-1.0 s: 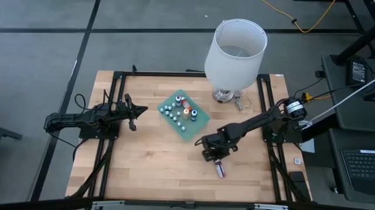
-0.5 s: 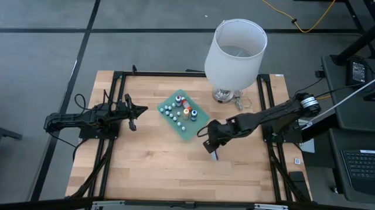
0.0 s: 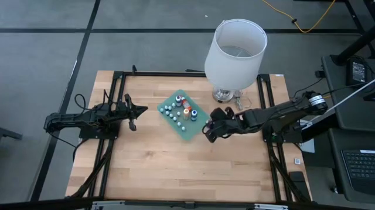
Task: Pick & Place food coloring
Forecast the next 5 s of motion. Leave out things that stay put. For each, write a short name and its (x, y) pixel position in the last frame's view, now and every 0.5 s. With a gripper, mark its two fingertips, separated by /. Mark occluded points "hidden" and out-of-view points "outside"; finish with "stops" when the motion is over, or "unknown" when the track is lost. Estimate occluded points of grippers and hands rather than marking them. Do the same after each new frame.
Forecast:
purple food coloring bottle: (209, 125) (206, 115) (203, 117) (199, 118) stops
robot's right gripper: (207, 124)/(210, 121) (204, 114)/(207, 111) (200, 115)/(203, 111) (196, 118)/(199, 114) (195, 119)/(198, 114) (196, 118)/(203, 110) (202, 122)/(209, 110) (217, 126)/(222, 116) (228, 119)/(232, 107) (233, 100)/(242, 94) (236, 96)/(246, 92)

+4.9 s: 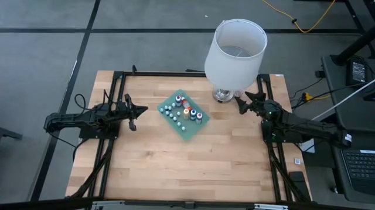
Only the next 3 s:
robot's right gripper: (235, 97)/(245, 93) (238, 94)/(248, 88) stops

